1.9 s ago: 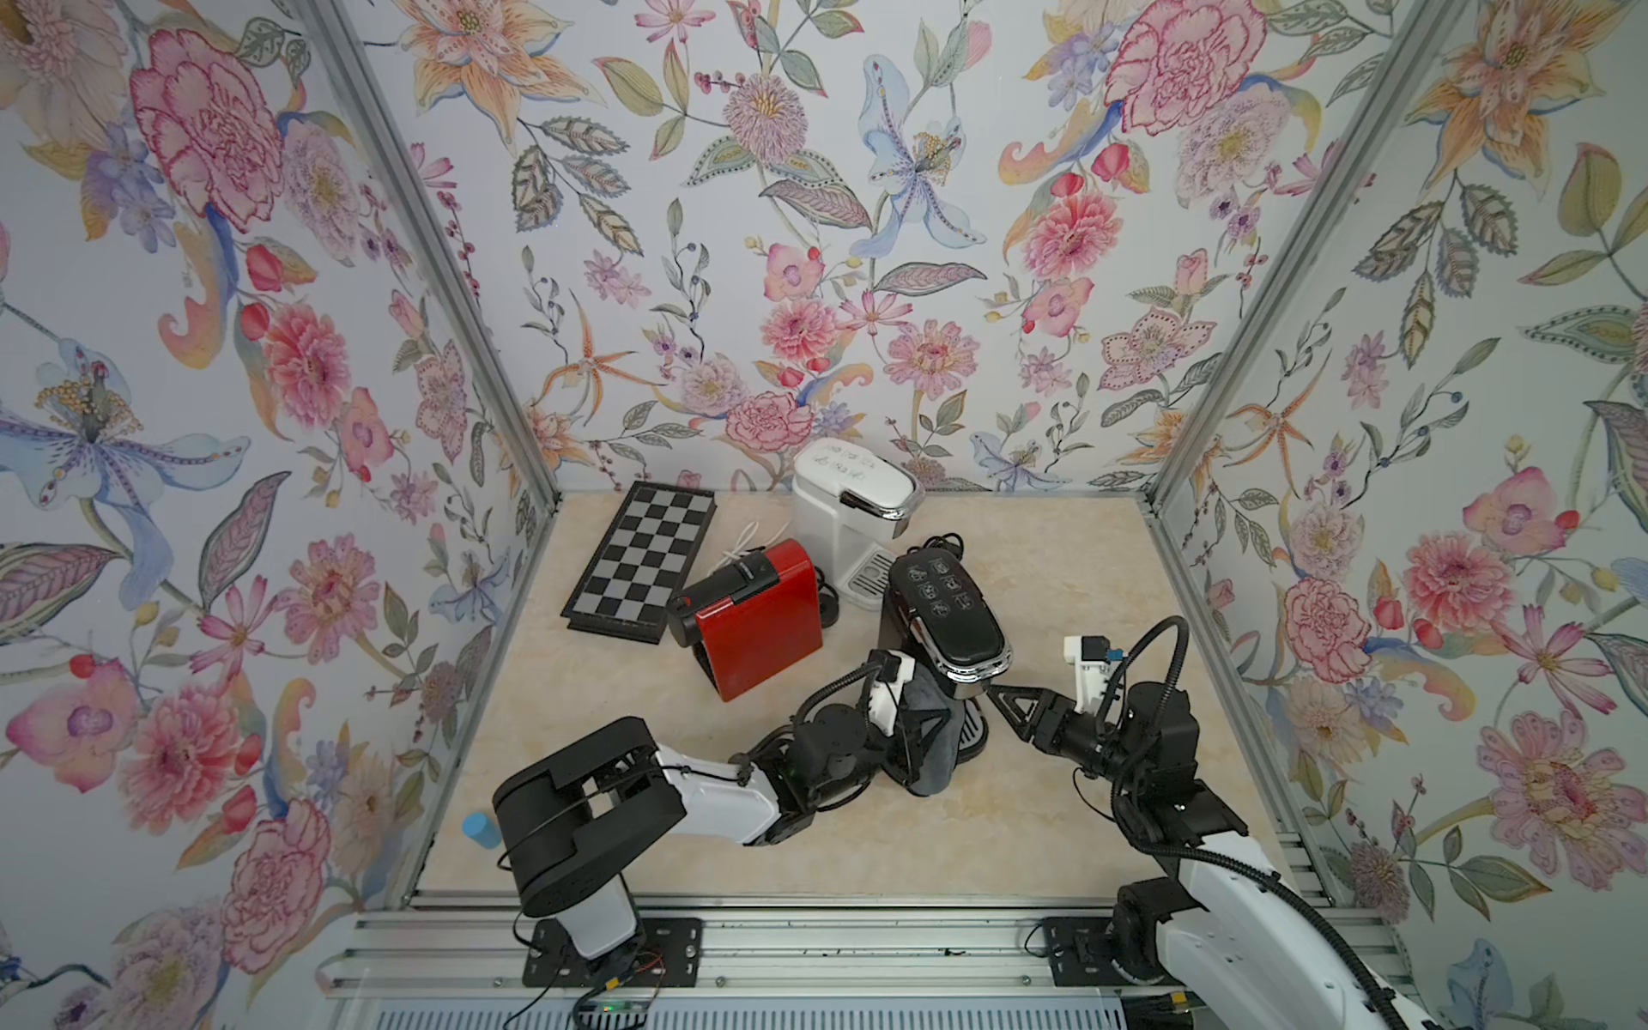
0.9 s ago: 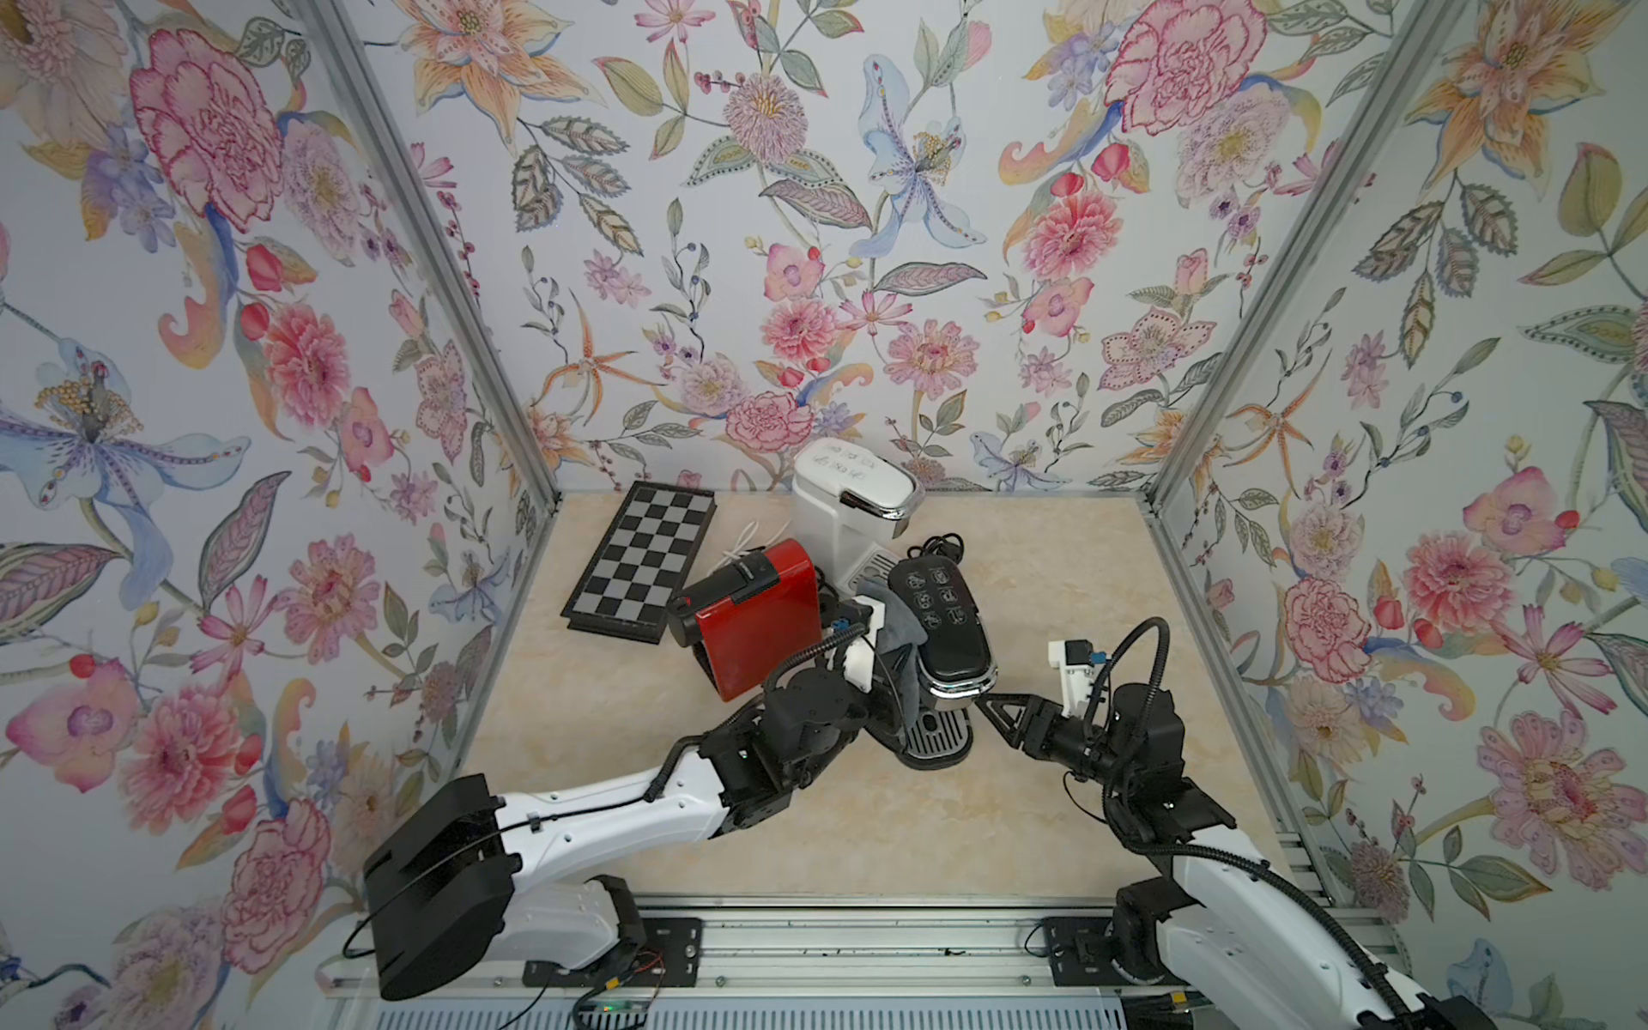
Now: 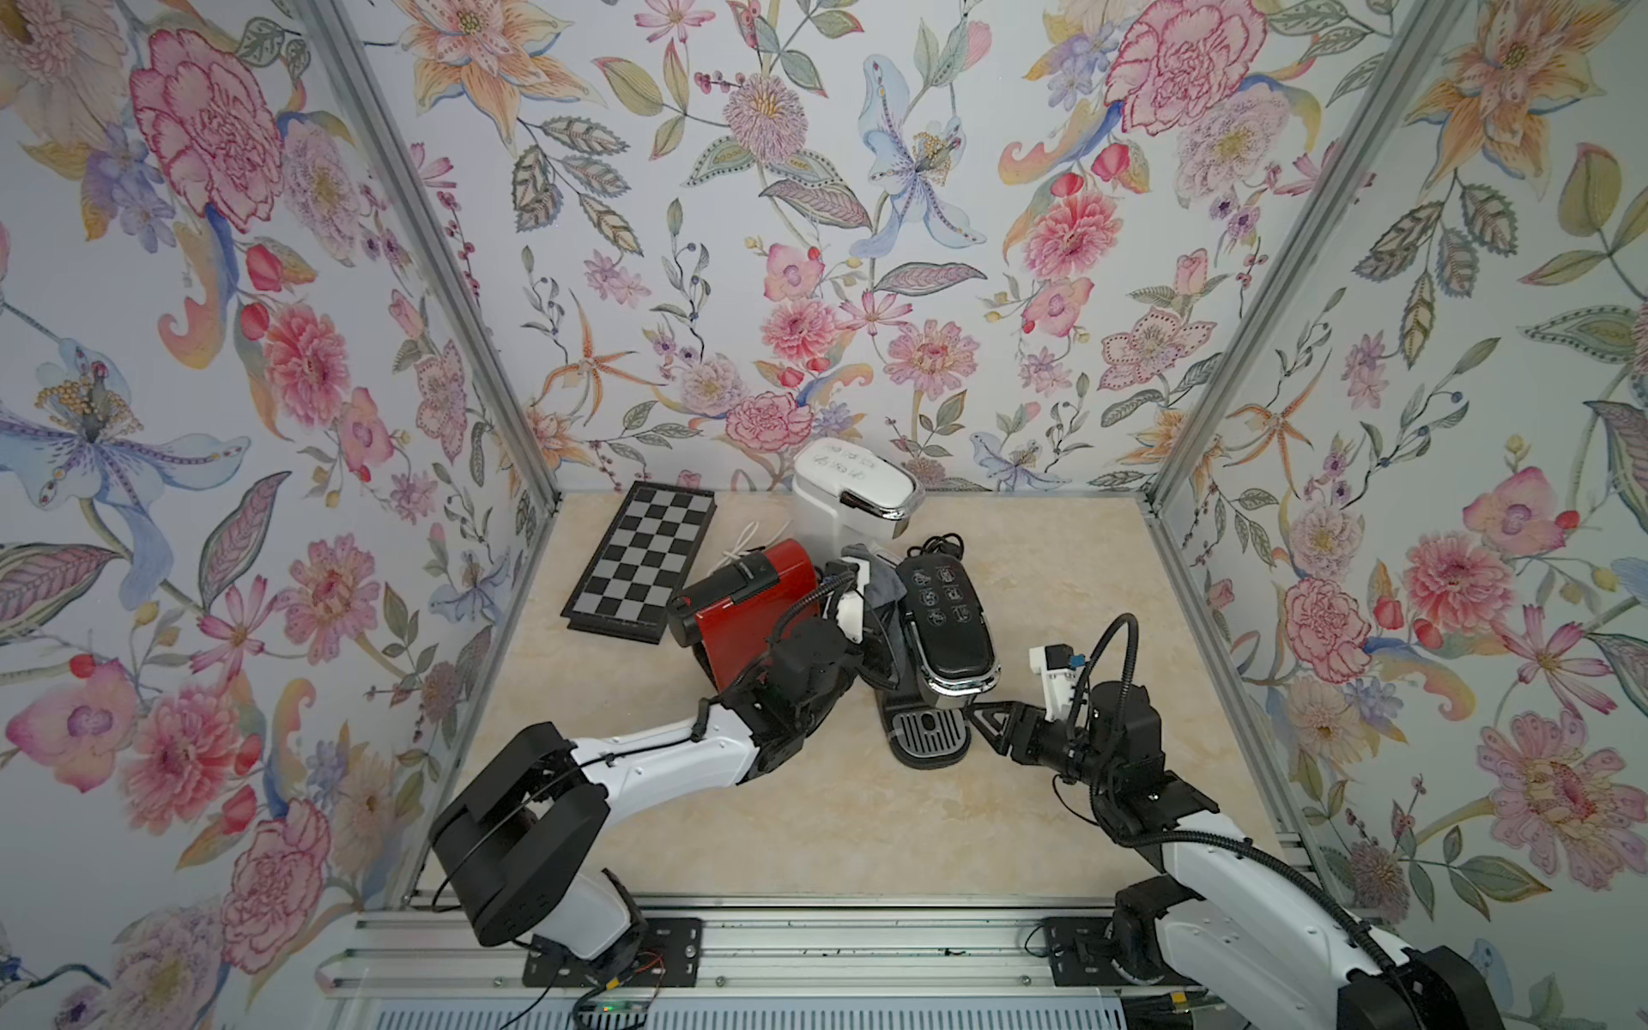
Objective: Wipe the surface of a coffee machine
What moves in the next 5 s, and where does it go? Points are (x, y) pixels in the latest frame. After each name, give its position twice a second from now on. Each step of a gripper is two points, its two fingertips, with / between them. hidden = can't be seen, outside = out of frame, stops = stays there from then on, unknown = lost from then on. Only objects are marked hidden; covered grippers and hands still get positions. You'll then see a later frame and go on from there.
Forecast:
grey cloth: (878, 615) (881, 641) (865, 690) (876, 660) (883, 623) (875, 608) (865, 633) (865, 641) (869, 637) (882, 603) (887, 605)
robot's left gripper: (887, 602)/(895, 604) (885, 621)/(892, 623) (875, 670)/(881, 672) (884, 648)/(890, 649) (893, 610)/(900, 612) (882, 594)/(889, 596) (880, 615)/(886, 618) (884, 628)/(890, 631) (886, 637)/(892, 640) (906, 581)/(911, 585) (915, 582)/(919, 587)

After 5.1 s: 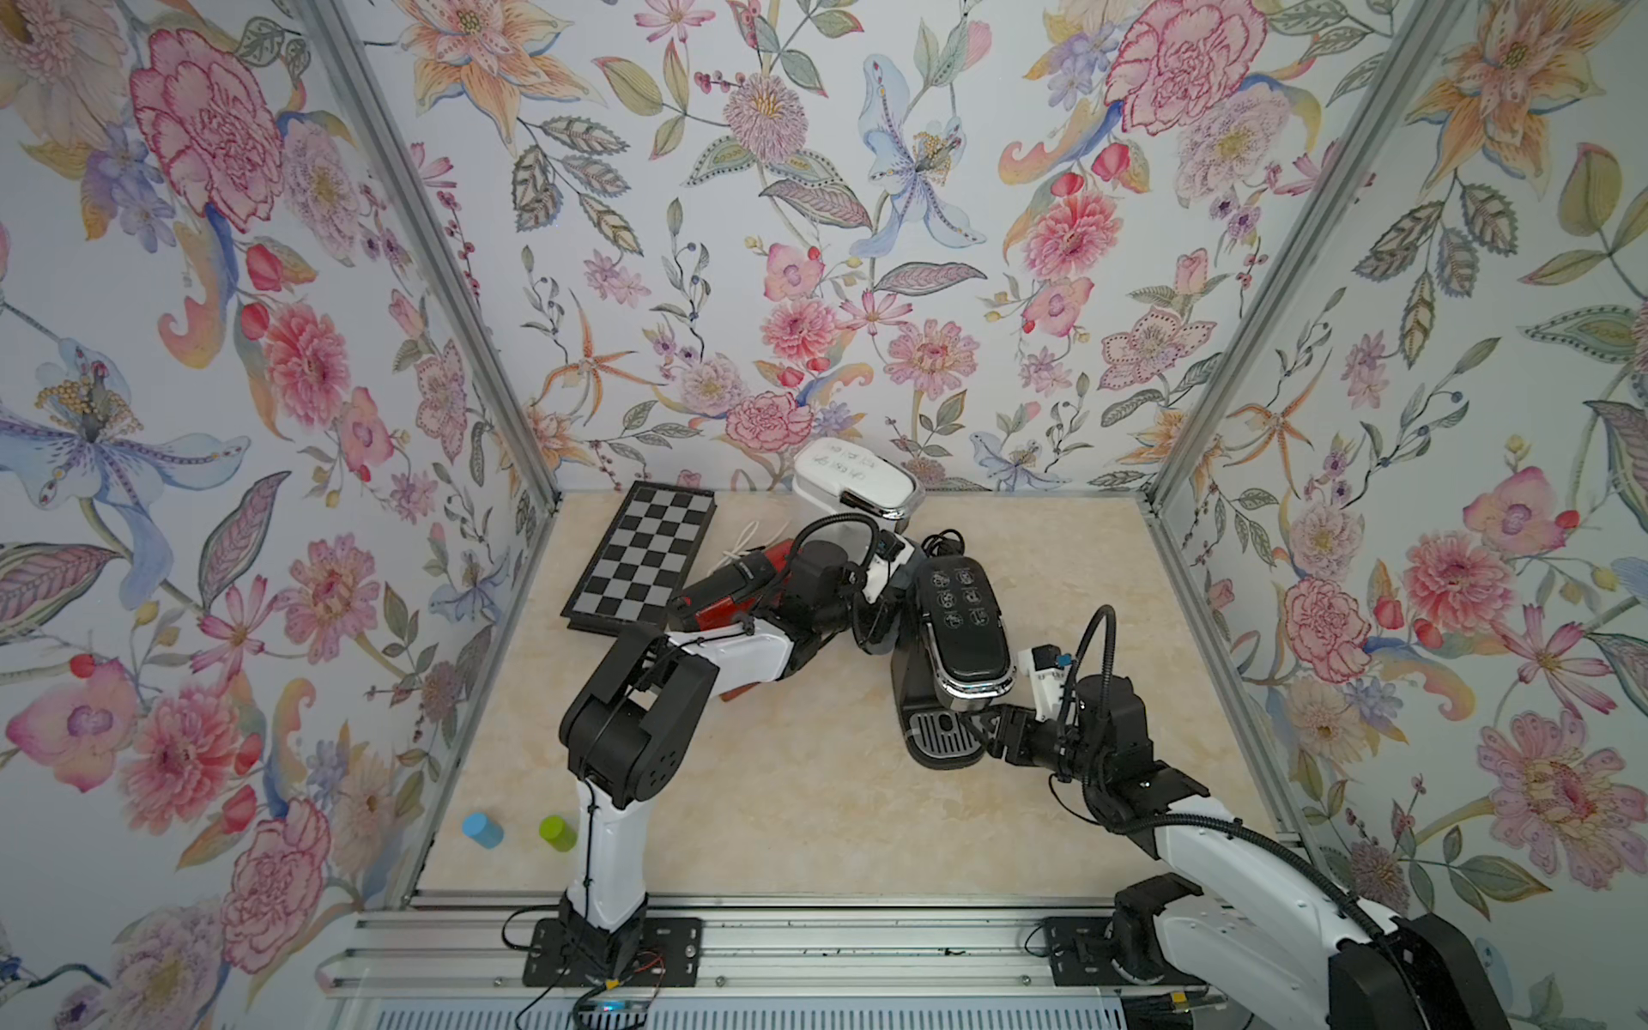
grey cloth: (888, 605) (879, 626) (874, 667) (884, 685) (887, 670) (898, 639) (935, 631) (979, 631) (994, 649) (978, 664) (936, 660)
black coffee machine: (950, 662) (952, 662) (955, 662) (971, 658) (982, 654) (989, 650) (1015, 644) (1045, 649) (1068, 656) (1082, 660) (1087, 662)
robot's left gripper: (913, 590)/(917, 595) (902, 611)/(906, 615) (893, 655)/(897, 659) (917, 681)/(921, 685) (904, 660)/(909, 663) (913, 617)/(919, 619) (952, 616)/(957, 618) (997, 618)/(1003, 620) (1017, 636)/(1023, 638) (1012, 654)/(1018, 657) (925, 620)/(932, 622)
robot's right gripper: (961, 715)/(980, 718) (962, 714)/(981, 717) (965, 713)/(985, 716) (969, 717)/(990, 721) (1006, 695)/(1029, 703) (1043, 666)/(1068, 679) (1060, 655)/(1083, 670) (1101, 635)/(1126, 653) (1080, 555)/(1106, 564) (983, 561)/(1011, 566) (927, 553)/(956, 558)

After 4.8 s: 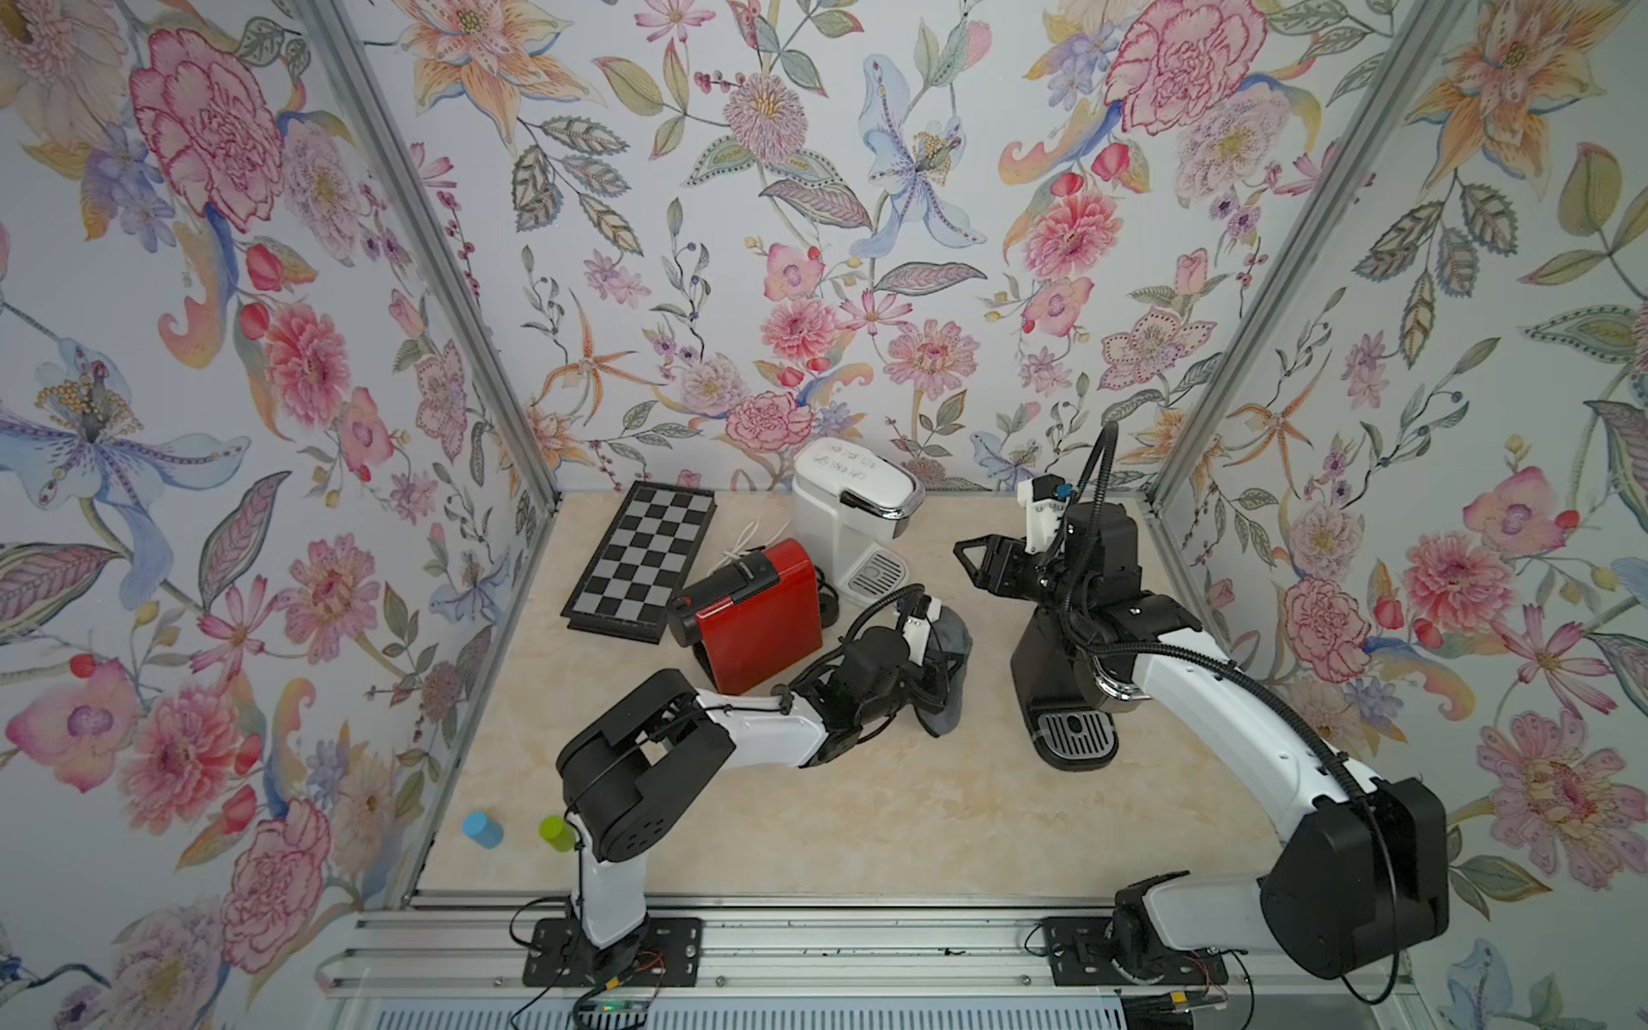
grey cloth: (942, 667) (927, 649) (911, 631) (904, 623) (910, 622) (930, 565) (946, 540) (960, 547) (955, 551) (977, 547) (979, 492)
white coffee machine: (852, 523) (852, 523) (852, 523) (852, 523) (852, 523) (852, 523) (852, 523) (853, 523) (857, 523) (879, 527) (914, 538)
robot's left gripper: (955, 654)/(961, 656) (882, 589)/(889, 590) (895, 608)/(901, 610) (922, 613)/(927, 615) (914, 611)/(937, 620) (836, 543)/(876, 547) (763, 447)/(801, 439) (770, 421)/(801, 414) (778, 436)/(800, 429) (803, 444)/(825, 437) (847, 456)/(869, 451)
robot's right gripper: (955, 547)/(984, 552) (917, 547)/(948, 554) (919, 587)/(949, 600) (895, 582)/(915, 593) (905, 587)/(907, 588) (940, 525)/(943, 526) (947, 507)/(951, 508) (957, 515)/(960, 517) (954, 520)/(958, 521) (974, 516)/(978, 517) (977, 457)/(981, 458)

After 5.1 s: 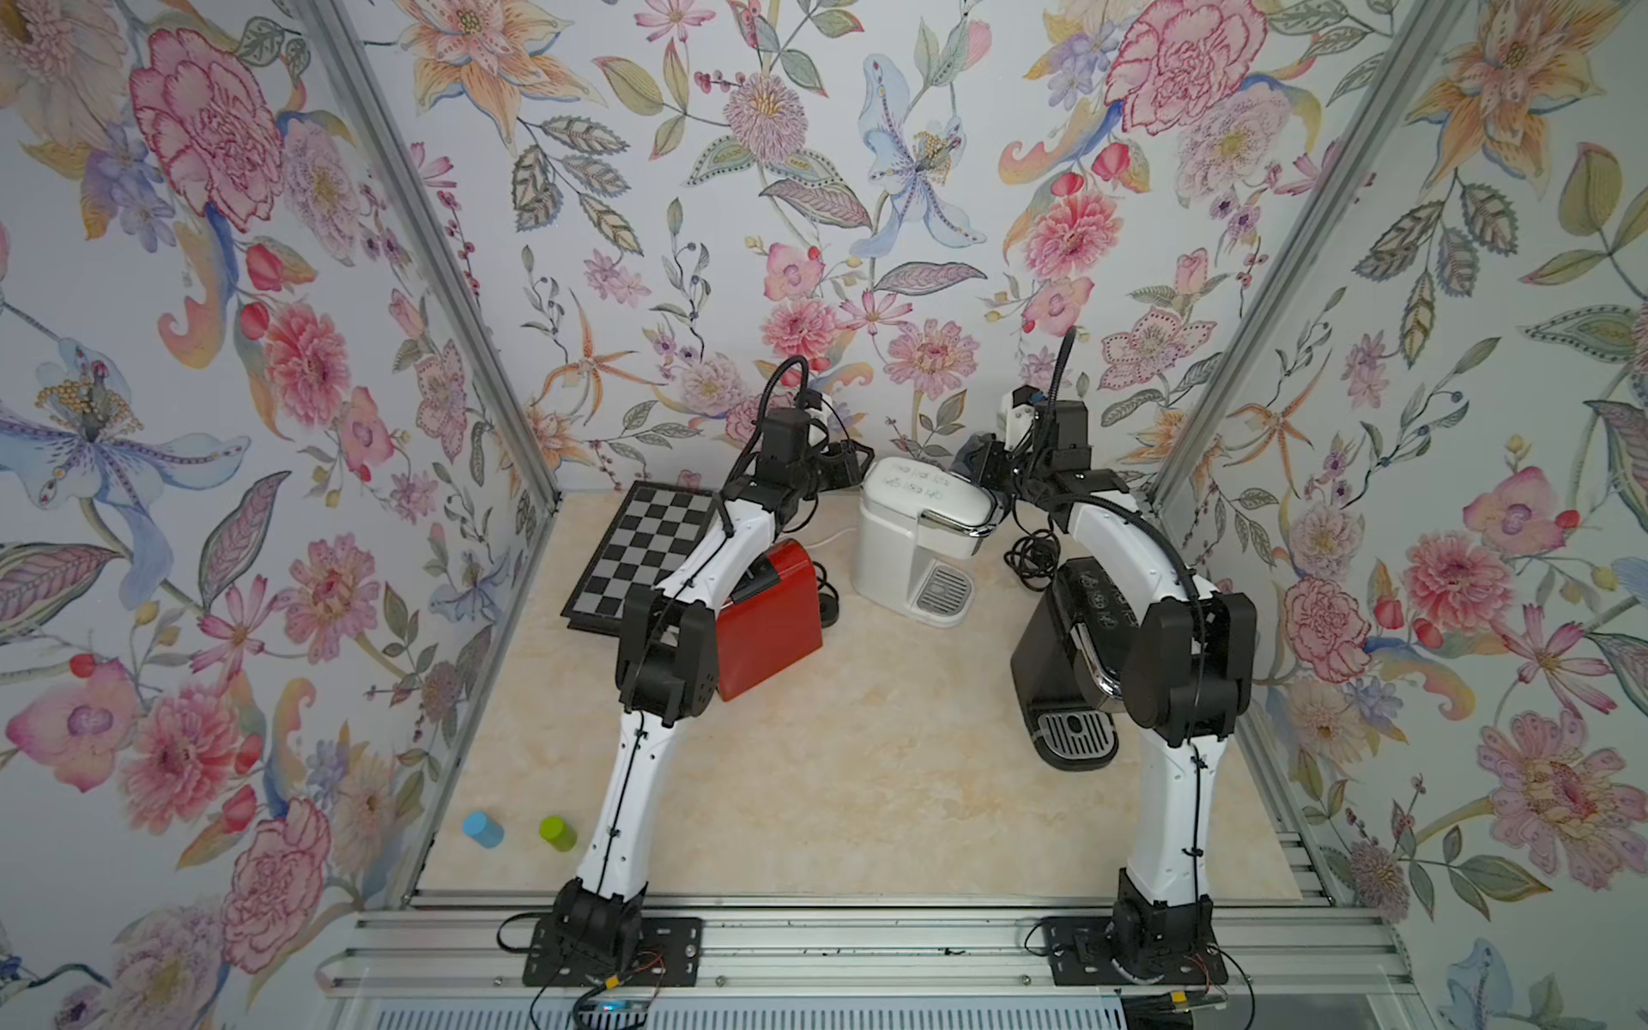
grey cloth: (979, 479) (977, 515) (976, 549) (976, 579) (976, 609) (952, 644) (922, 680) (899, 700) (903, 659) (903, 629) (889, 646)
white coffee machine: (922, 541) (920, 571) (919, 603) (919, 642) (919, 682) (908, 699) (894, 710) (883, 718) stops
robot's left gripper: (853, 458)/(874, 453) (854, 464)/(876, 459) (868, 512)/(892, 509) (888, 532)/(913, 532) (898, 561)/(923, 561) (917, 594)/(943, 597) (873, 526)/(901, 532) (836, 596)/(863, 602) (816, 611)/(844, 615) (822, 622)/(850, 626) (822, 631)/(850, 634)
robot's right gripper: (966, 458)/(969, 458) (943, 487)/(947, 487) (947, 524)/(951, 524) (958, 547)/(963, 547) (955, 578)/(960, 579) (942, 615)/(945, 615) (941, 619)/(944, 617) (863, 702)/(865, 697) (857, 653)/(861, 649) (885, 592)/(889, 590) (860, 609)/(863, 606)

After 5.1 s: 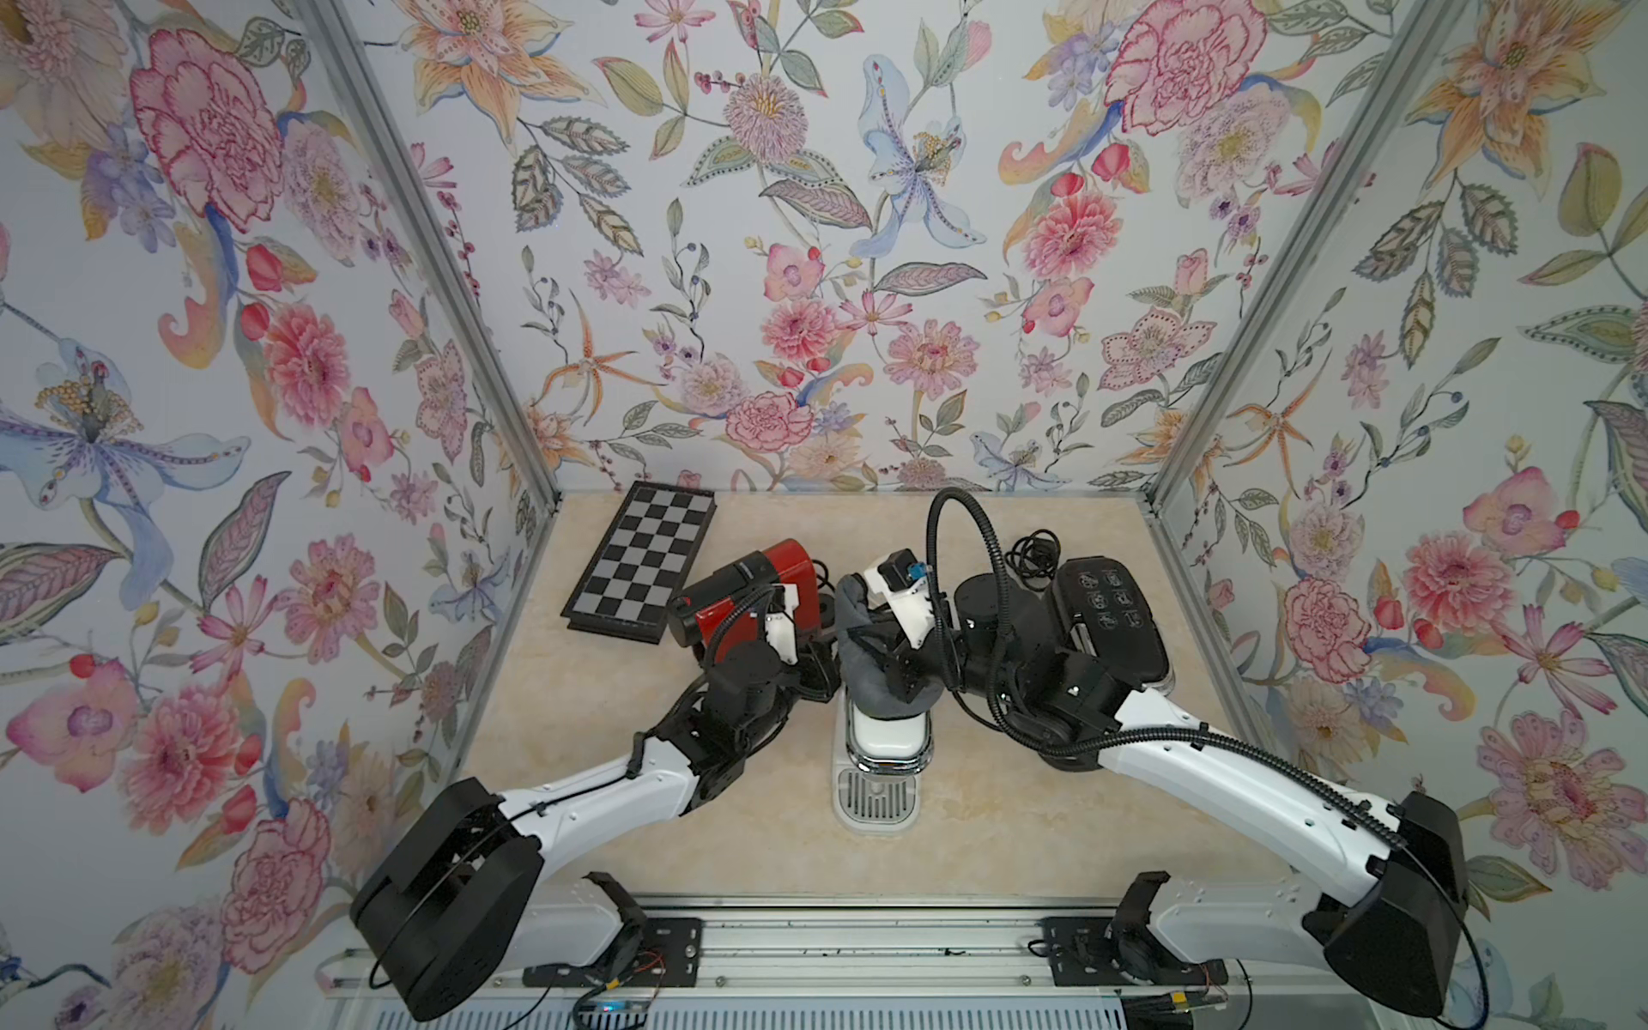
grey cloth: (886, 649) (870, 703) (888, 633) (888, 610) (906, 619) (923, 629) (942, 660) (952, 736) (952, 738) (950, 711) (948, 698)
robot's right gripper: (851, 632)/(855, 628) (834, 688)/(837, 683) (857, 617)/(860, 614) (860, 597)/(864, 594) (836, 627)/(840, 623) (890, 586)/(894, 584) (922, 646)/(926, 646) (928, 725)/(932, 725) (918, 736)/(922, 735) (927, 684)/(931, 683) (921, 673)/(925, 672)

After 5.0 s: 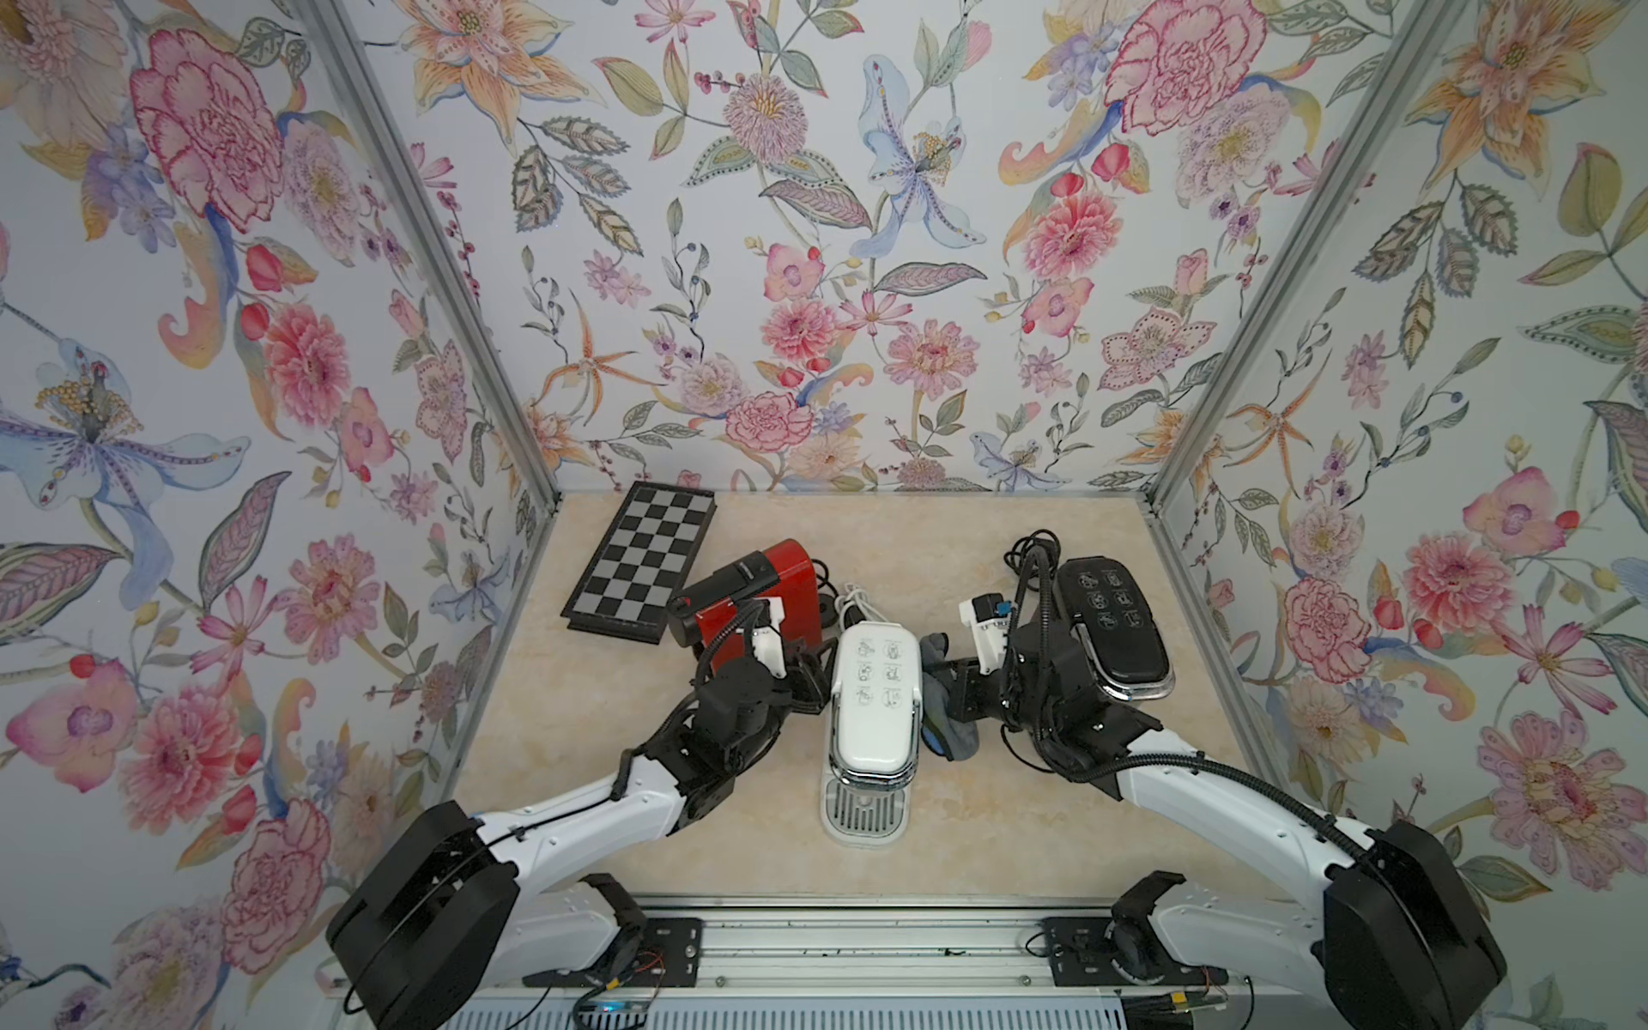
grey cloth: (948, 698) (942, 736) (925, 647) (898, 637) (896, 669) (893, 664) (889, 643) (891, 638) (894, 633) (865, 669) (834, 690)
robot's left gripper: (808, 643)/(839, 644) (805, 648)/(835, 649) (797, 670)/(828, 671) (797, 671)/(828, 673) (791, 677)/(822, 679) (791, 677)/(822, 679) (791, 676)/(822, 678) (786, 678)/(818, 680) (771, 689)/(803, 689) (770, 686)/(801, 686) (748, 661)/(779, 667)
robot's right gripper: (921, 673)/(925, 672) (915, 710)/(918, 710) (898, 617)/(901, 617) (864, 623)/(866, 623) (853, 669)/(855, 668) (858, 662)/(860, 662) (861, 636)/(863, 635) (861, 675)/(863, 674) (866, 620)/(867, 619) (838, 643)/(840, 640) (788, 672)/(790, 670)

